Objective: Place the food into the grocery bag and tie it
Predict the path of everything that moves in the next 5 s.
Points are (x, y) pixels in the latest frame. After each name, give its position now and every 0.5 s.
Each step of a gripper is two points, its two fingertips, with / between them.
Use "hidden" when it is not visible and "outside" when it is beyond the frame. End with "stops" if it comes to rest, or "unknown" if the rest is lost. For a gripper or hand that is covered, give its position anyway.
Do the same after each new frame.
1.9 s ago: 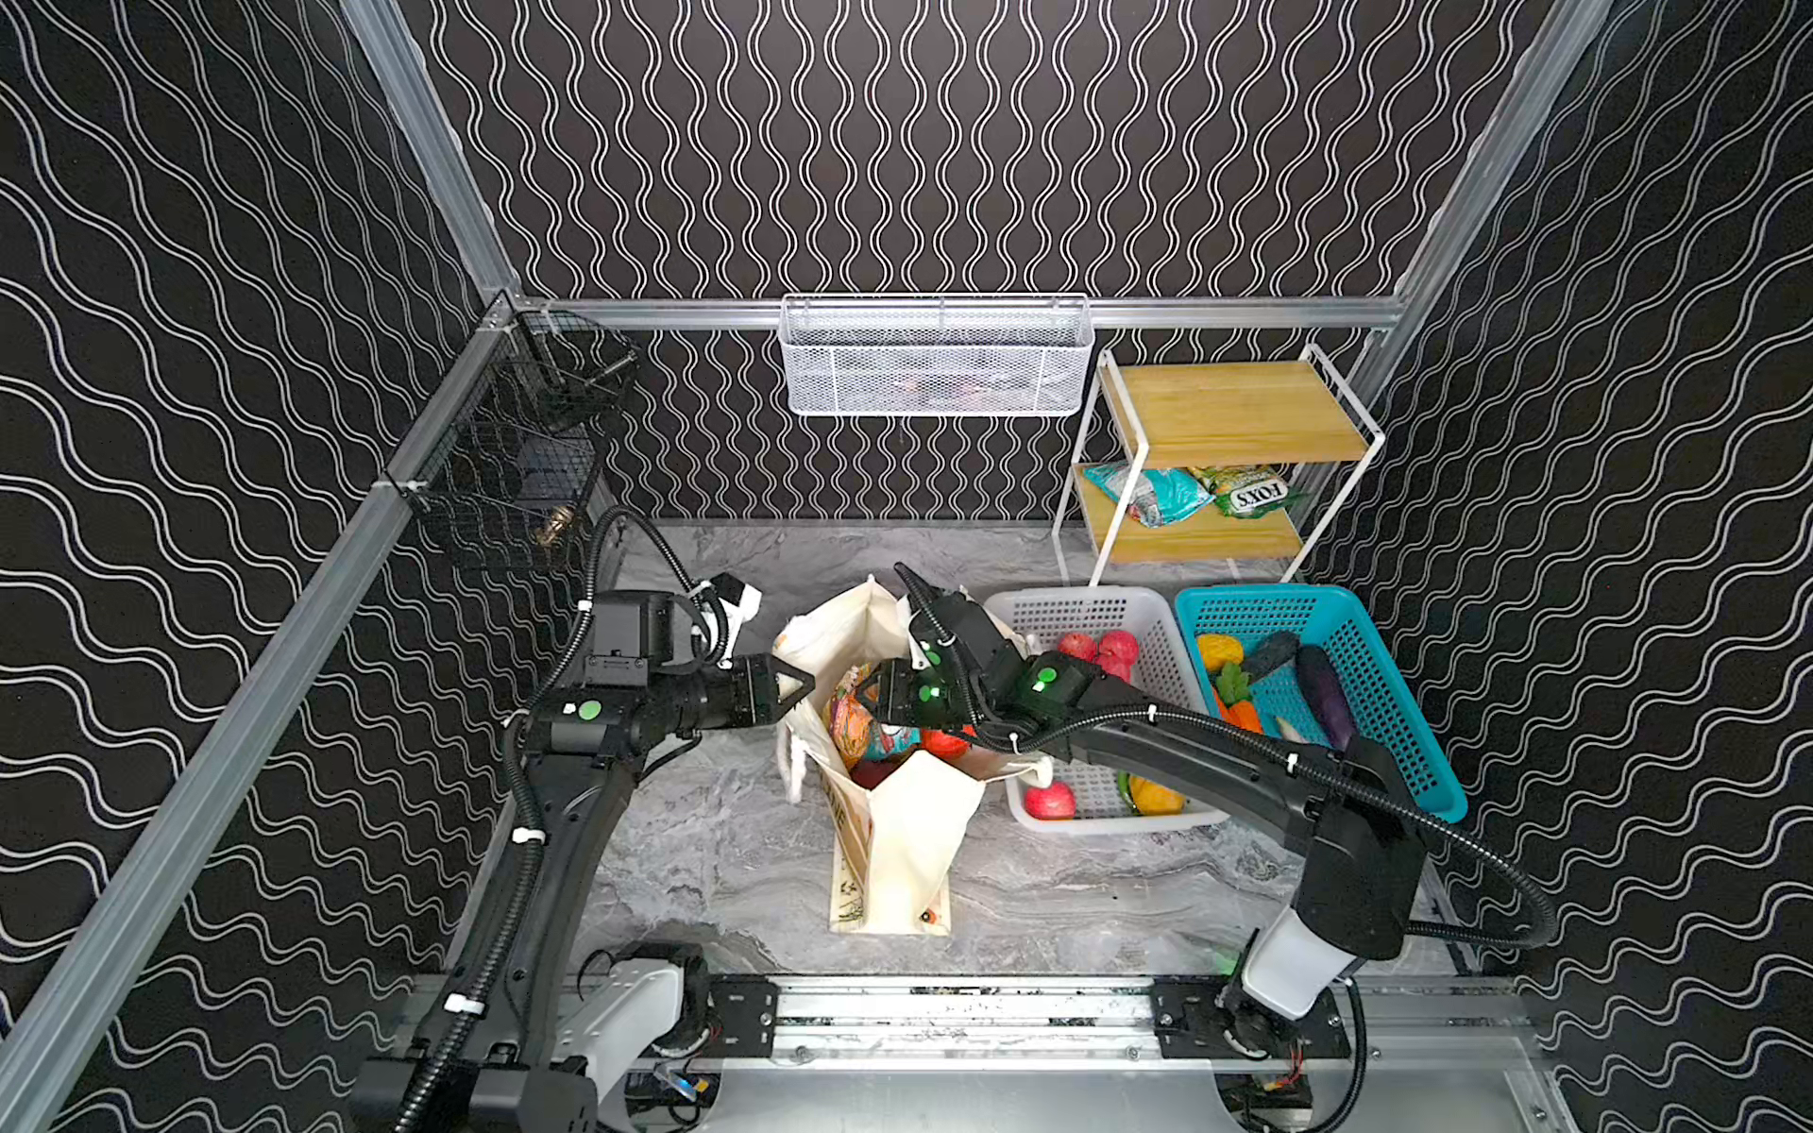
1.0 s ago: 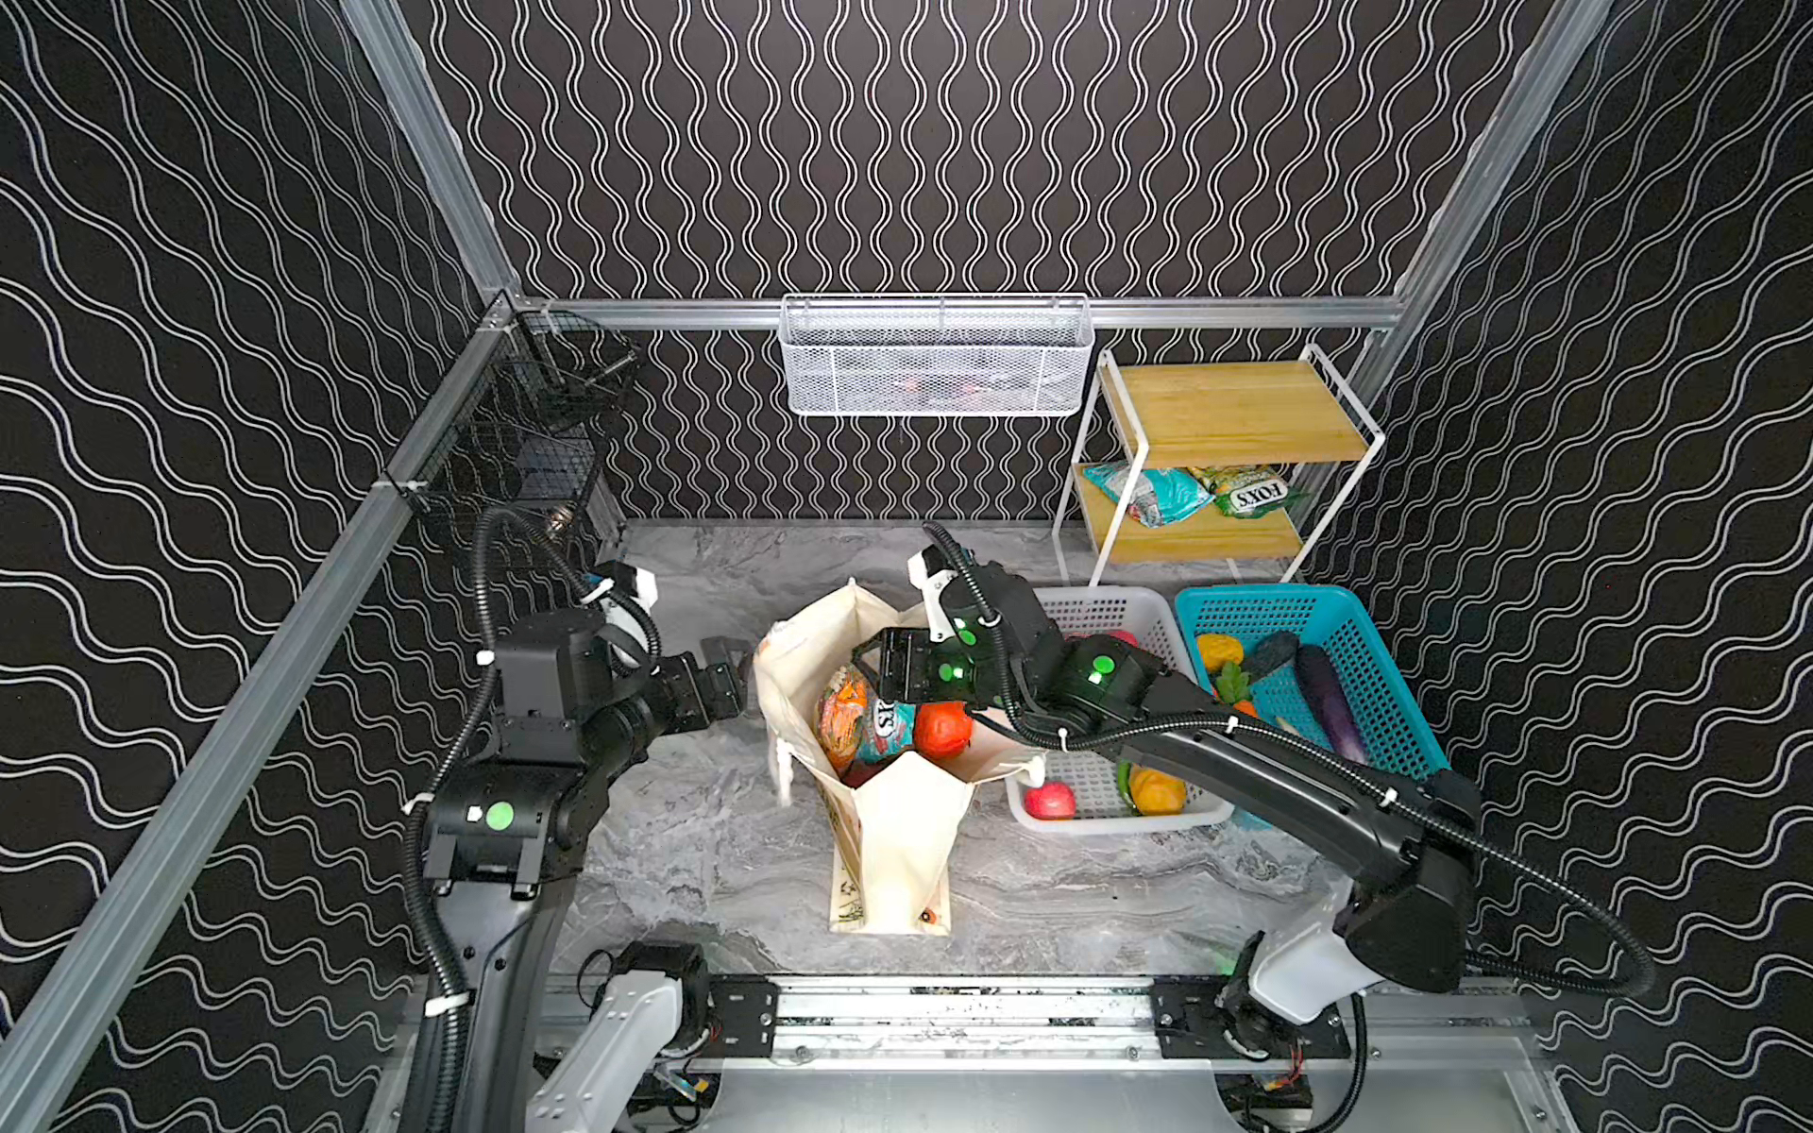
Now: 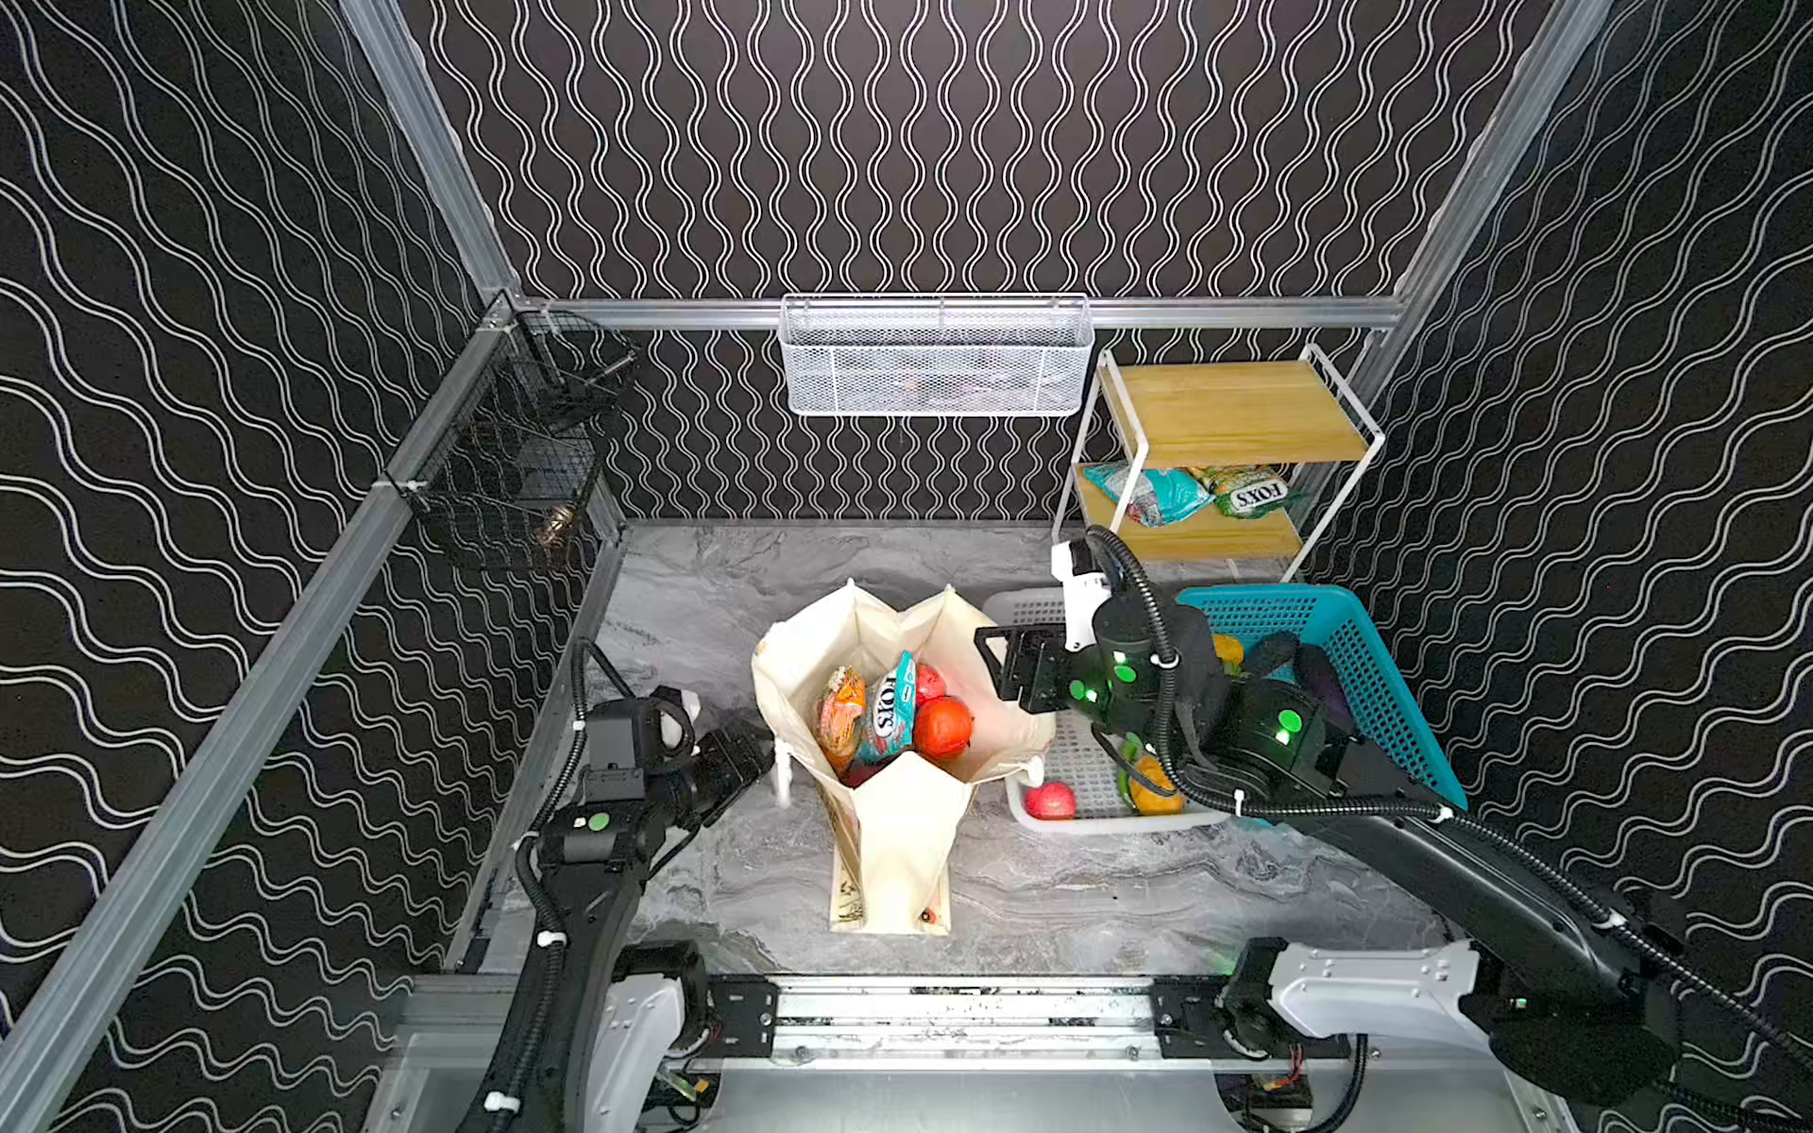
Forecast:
robot's left gripper: (750, 773)/(782, 740) (770, 765)/(787, 744) (774, 745)/(774, 744) (725, 723)/(727, 721) (714, 718)/(716, 716) (715, 712)/(717, 710) (717, 711)/(719, 709) (704, 687)/(707, 685) (681, 648)/(684, 646) (703, 618)/(705, 615) (738, 615)/(740, 613)
robot's right gripper: (979, 635)/(1031, 629) (1027, 651)/(1076, 651) (1071, 668)/(1112, 677) (1061, 700)/(1095, 715) (1037, 703)/(1066, 718) (1025, 701)/(1048, 714) (1026, 697)/(1032, 700) (1072, 659)/(1074, 659) (1090, 620)/(1092, 621) (1065, 593)/(1066, 594) (1002, 567)/(1002, 568)

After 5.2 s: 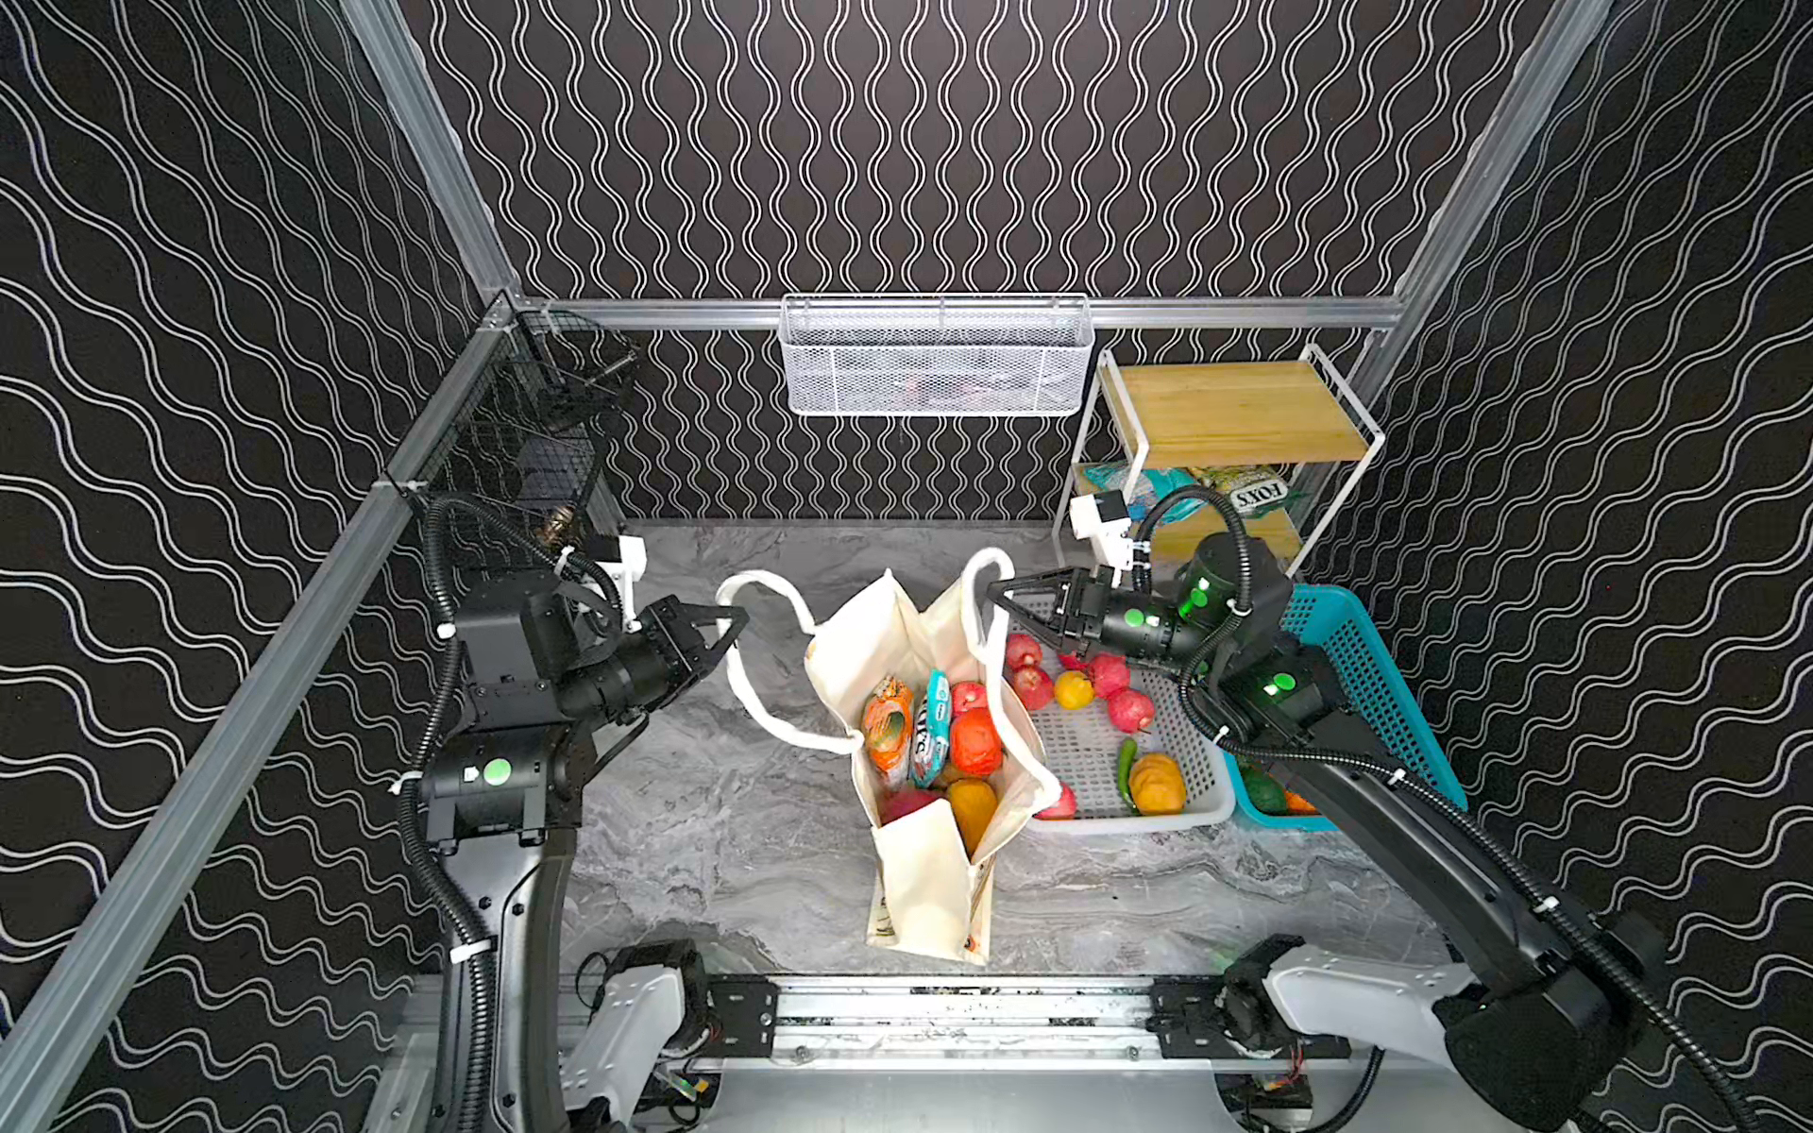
robot's left gripper: (742, 617)/(744, 615) (742, 621)/(744, 619) (742, 618)/(744, 616) (739, 610)/(742, 608) (811, 599)/(813, 598) (903, 587)/(906, 586) (960, 569)/(964, 568) (968, 579)/(998, 578) (925, 579)/(1004, 580) (919, 577)/(989, 581) (940, 599)/(1011, 616)
robot's right gripper: (990, 593)/(990, 595) (1004, 648)/(1010, 651) (994, 618)/(1000, 620) (1017, 594)/(1017, 594) (973, 618)/(973, 619) (926, 643)/(927, 643) (907, 663)/(907, 663) (902, 651)/(902, 651) (898, 645)/(898, 645) (888, 643)/(888, 643) (882, 658)/(881, 659)

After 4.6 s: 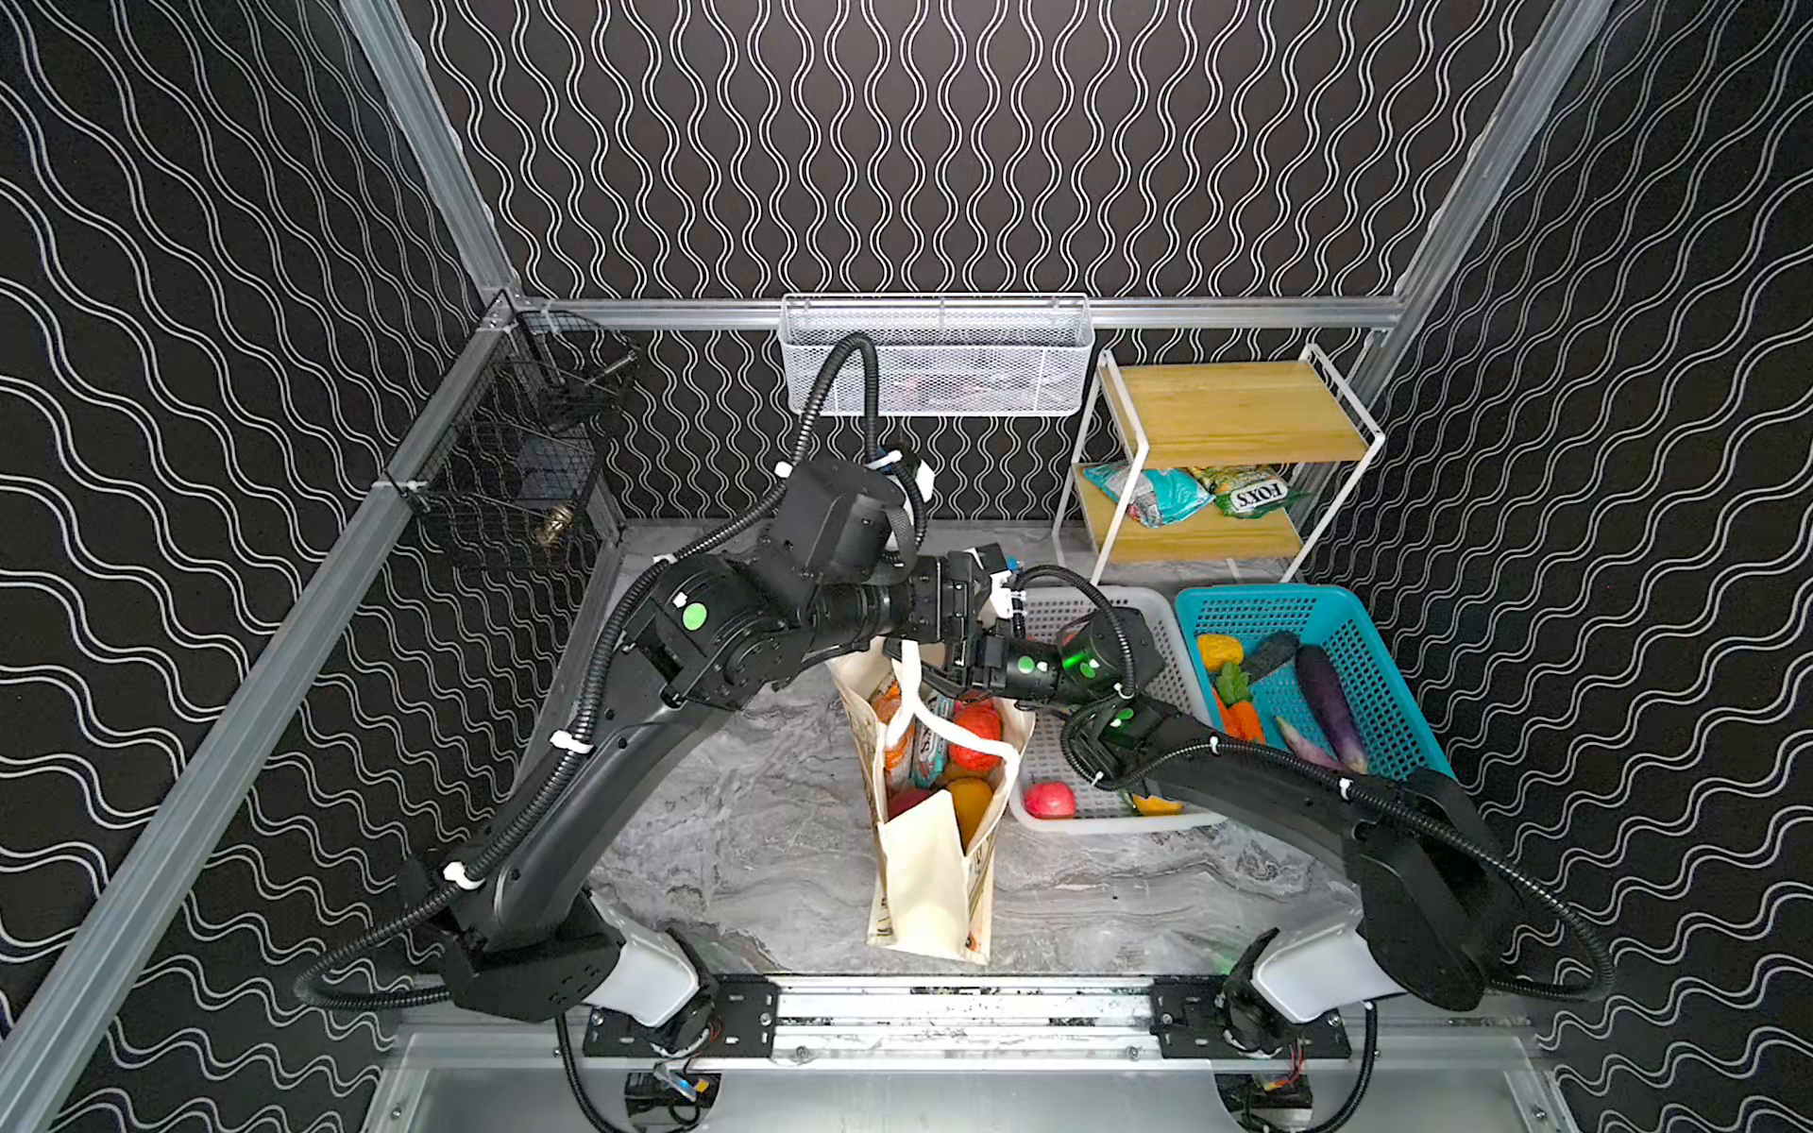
robot's left gripper: (920, 580)/(988, 585) (941, 605)/(1015, 625) (907, 620)/(992, 650) (865, 625)/(948, 649) (785, 625)/(835, 625) (827, 619)/(870, 617) (931, 627)/(946, 627) (1039, 636)/(1062, 641) (909, 606)/(941, 609) (839, 633)/(881, 629) (881, 632)/(911, 628)

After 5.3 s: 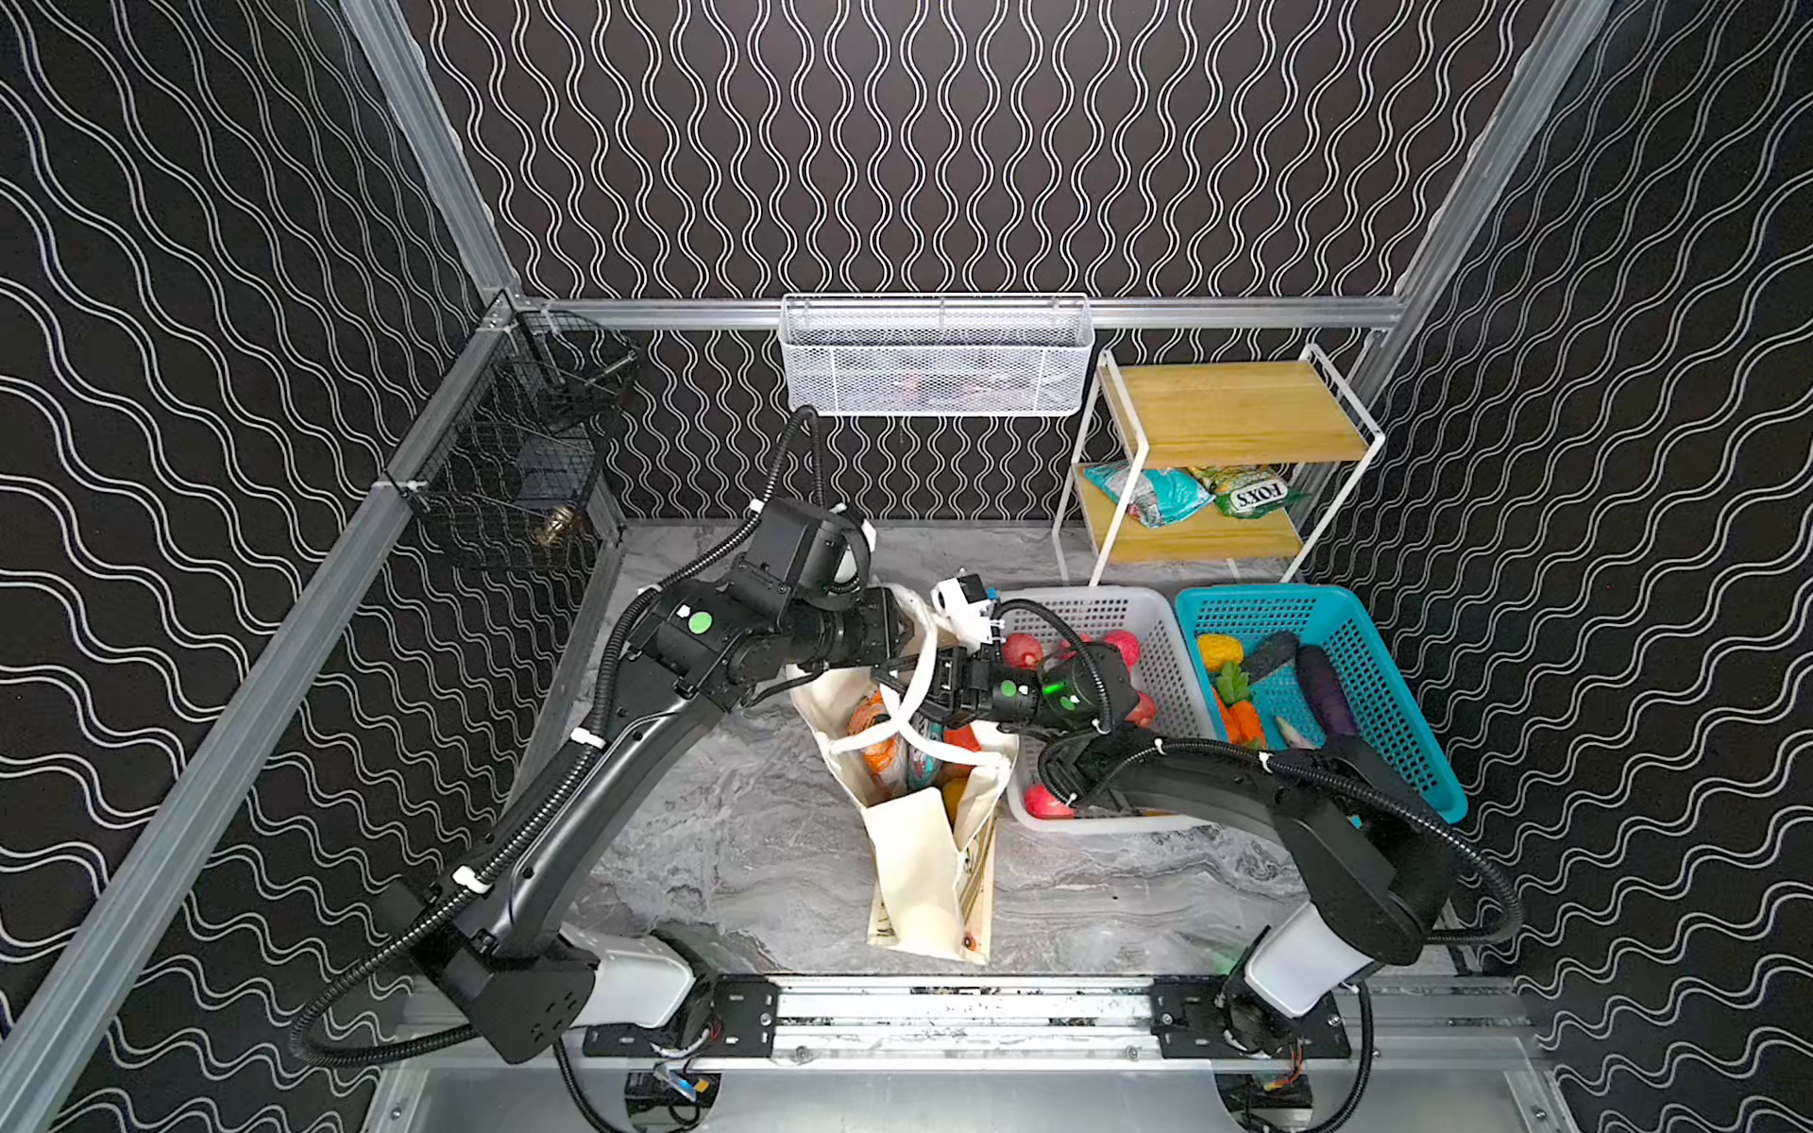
robot's right gripper: (877, 672)/(876, 673) (897, 668)/(889, 672) (921, 662)/(923, 660) (907, 707)/(908, 702) (885, 751)/(881, 725) (893, 748)/(877, 698) (894, 704)/(880, 659) (884, 678)/(883, 655) (889, 670)/(890, 666) (892, 693)/(894, 683) (865, 707)/(865, 691)

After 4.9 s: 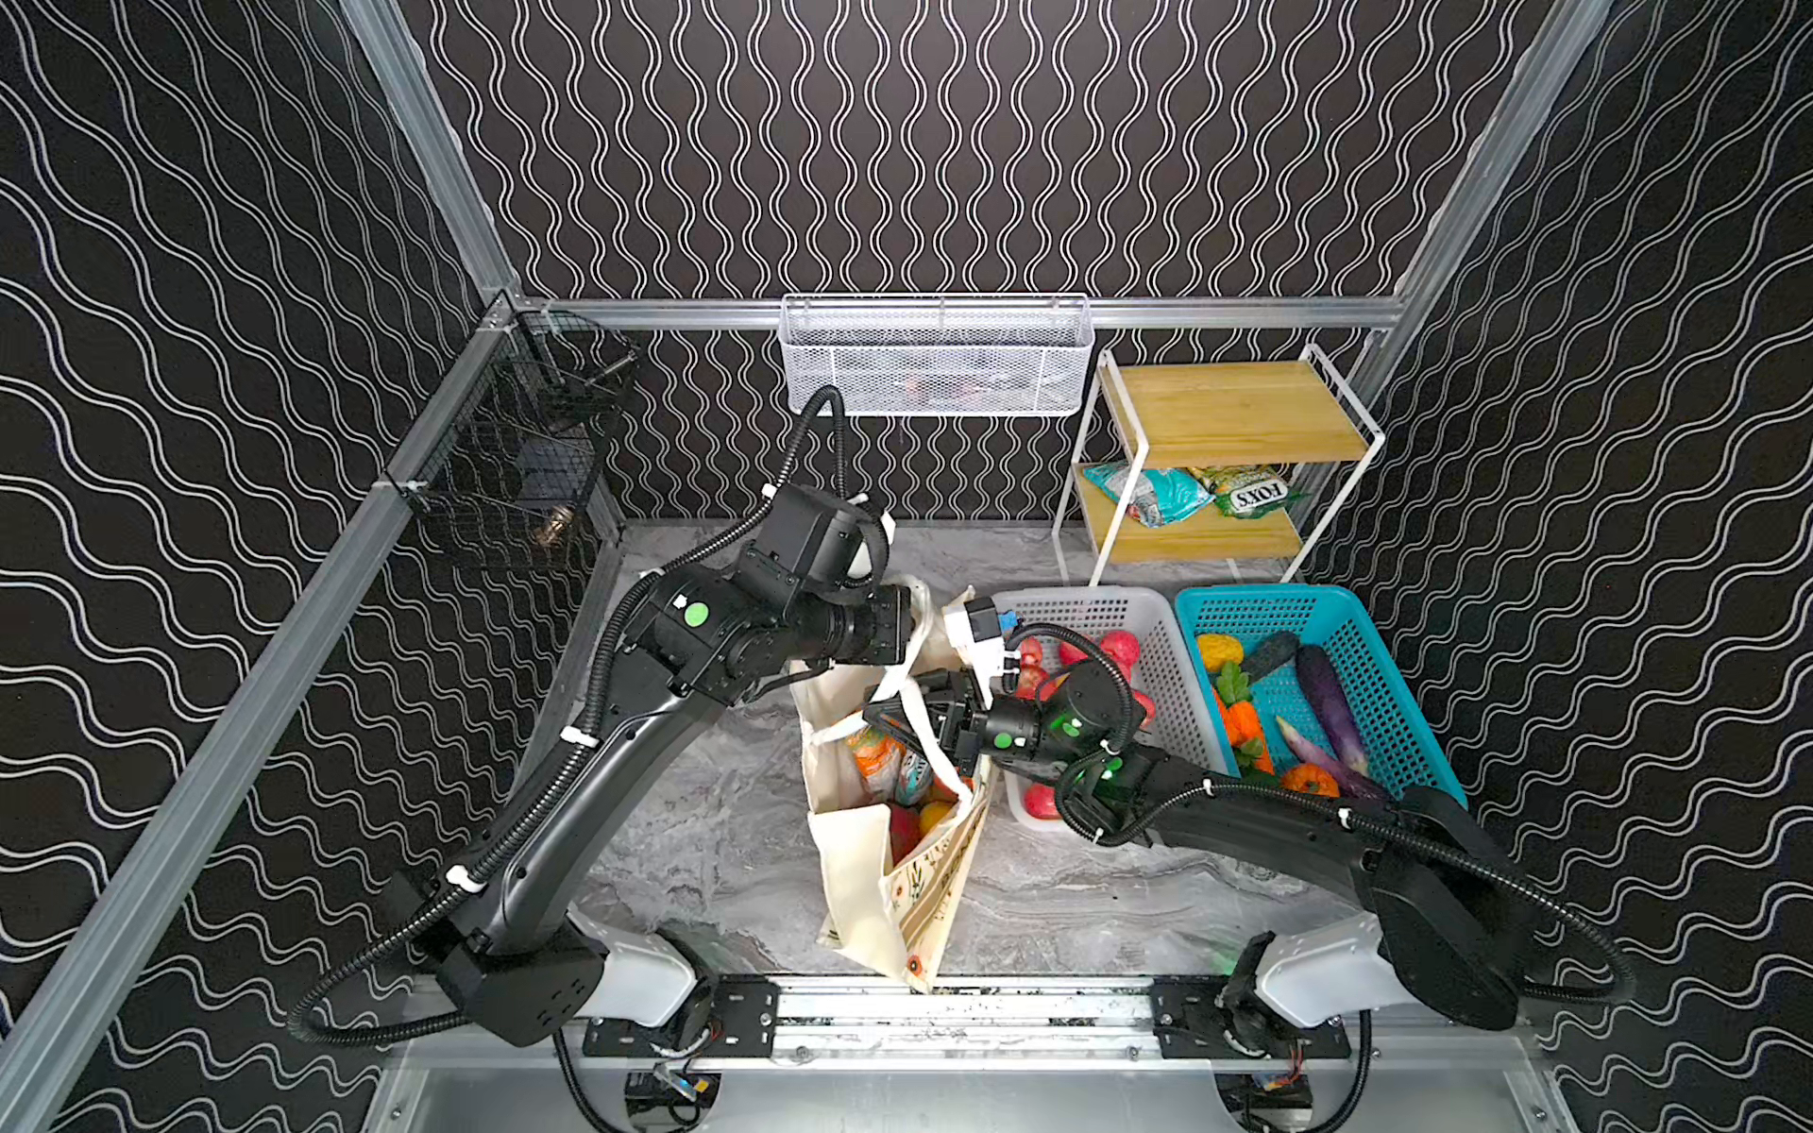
robot's left gripper: (907, 625)/(912, 625) (913, 617)/(917, 617) (886, 607)/(891, 607) (861, 641)/(865, 641) (825, 659)/(829, 658) (765, 659)/(769, 658) (735, 658)/(739, 656) (739, 685)/(743, 683) (757, 721)/(760, 719) (755, 707)/(758, 705) (751, 667)/(753, 665)
robot's right gripper: (867, 710)/(868, 694) (863, 688)/(863, 682) (881, 711)/(881, 708) (916, 698)/(917, 695) (976, 671)/(977, 669) (1031, 659)/(1032, 658) (1036, 642)/(1037, 641) (1044, 652)/(1046, 651) (1067, 692)/(1068, 691) (1066, 681)/(1067, 680) (1073, 675)/(1075, 674)

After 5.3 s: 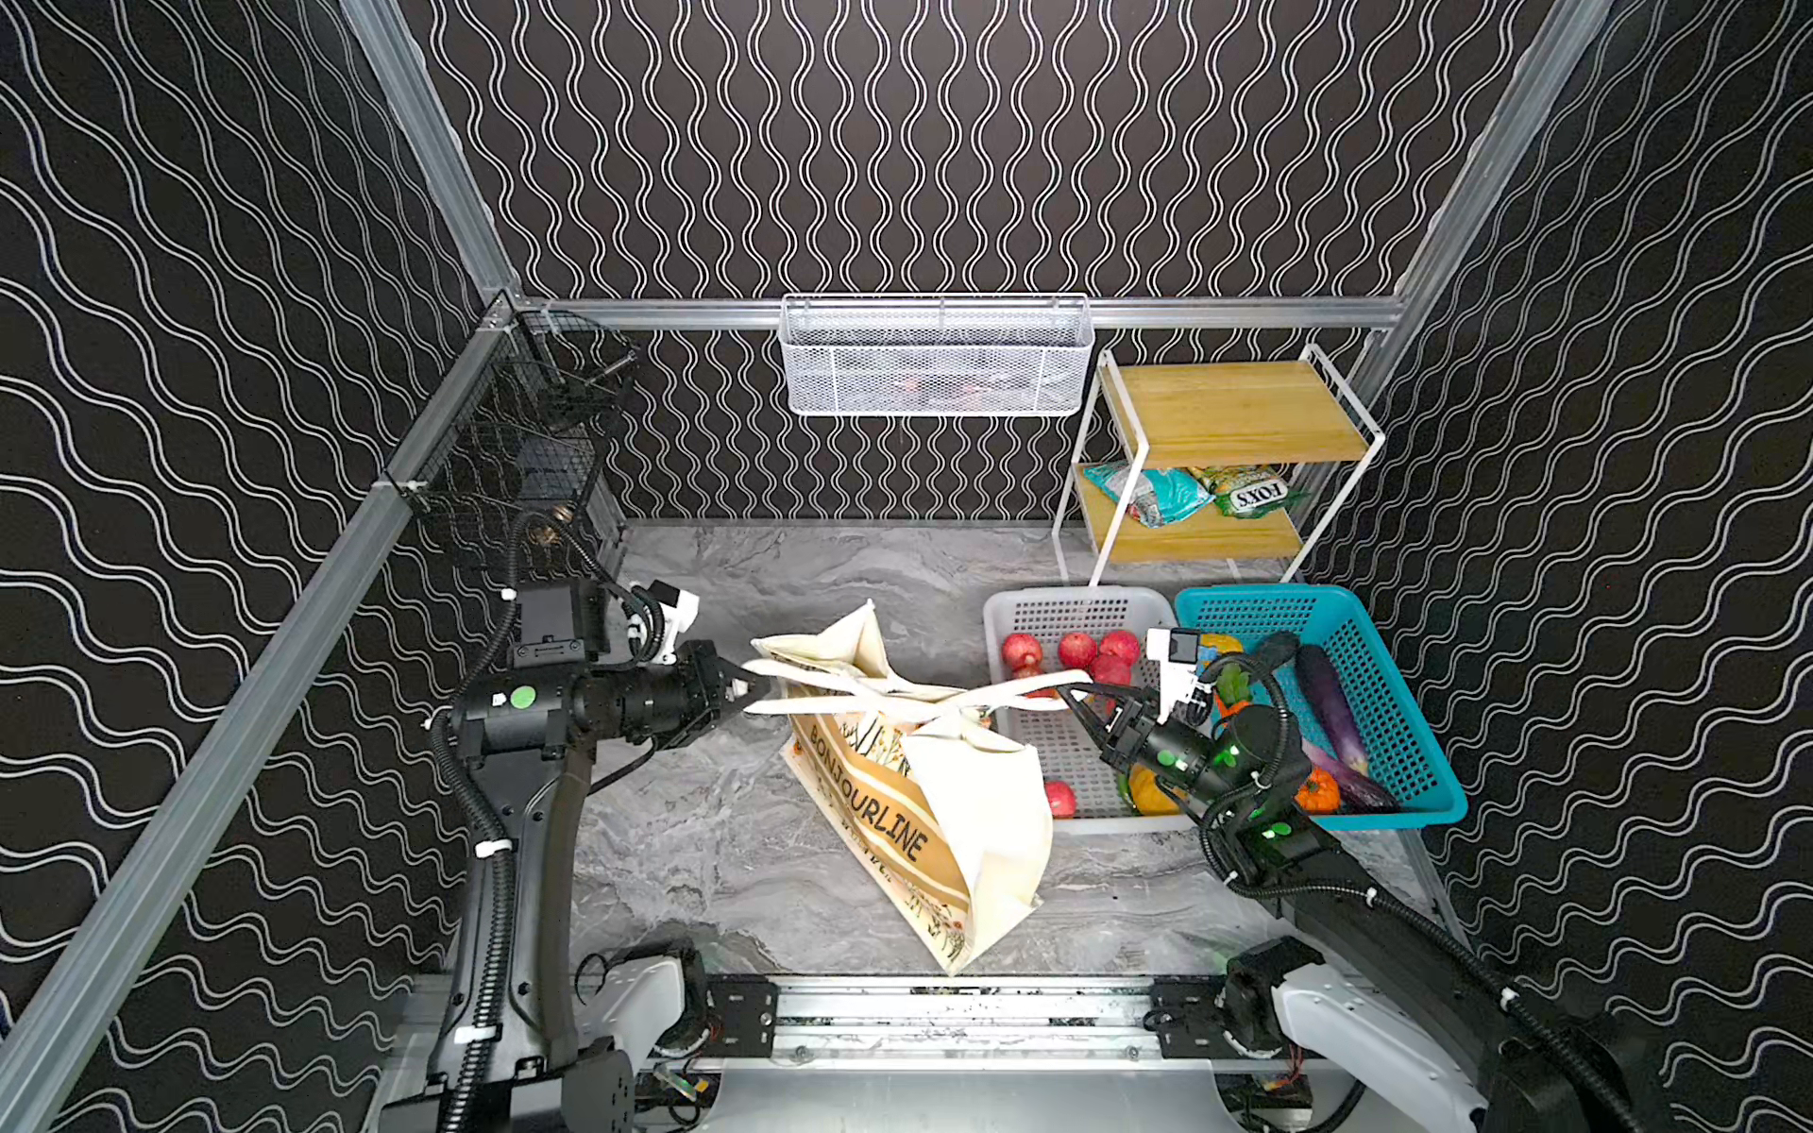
robot's left gripper: (754, 685)/(757, 683) (742, 685)/(748, 680) (706, 671)/(735, 653) (655, 649)/(723, 618) (579, 647)/(662, 615) (541, 689)/(618, 646) (602, 756)/(662, 713) (617, 750)/(682, 714) (644, 705)/(710, 683) (685, 675)/(751, 669) (699, 680)/(765, 681)
robot's right gripper: (1069, 681)/(1071, 680) (1084, 665)/(1089, 663) (1113, 649)/(1125, 650) (1118, 638)/(1137, 638) (1122, 631)/(1158, 627) (1139, 641)/(1195, 640) (1184, 662)/(1248, 672) (1199, 671)/(1265, 686) (1193, 661)/(1259, 672) stops

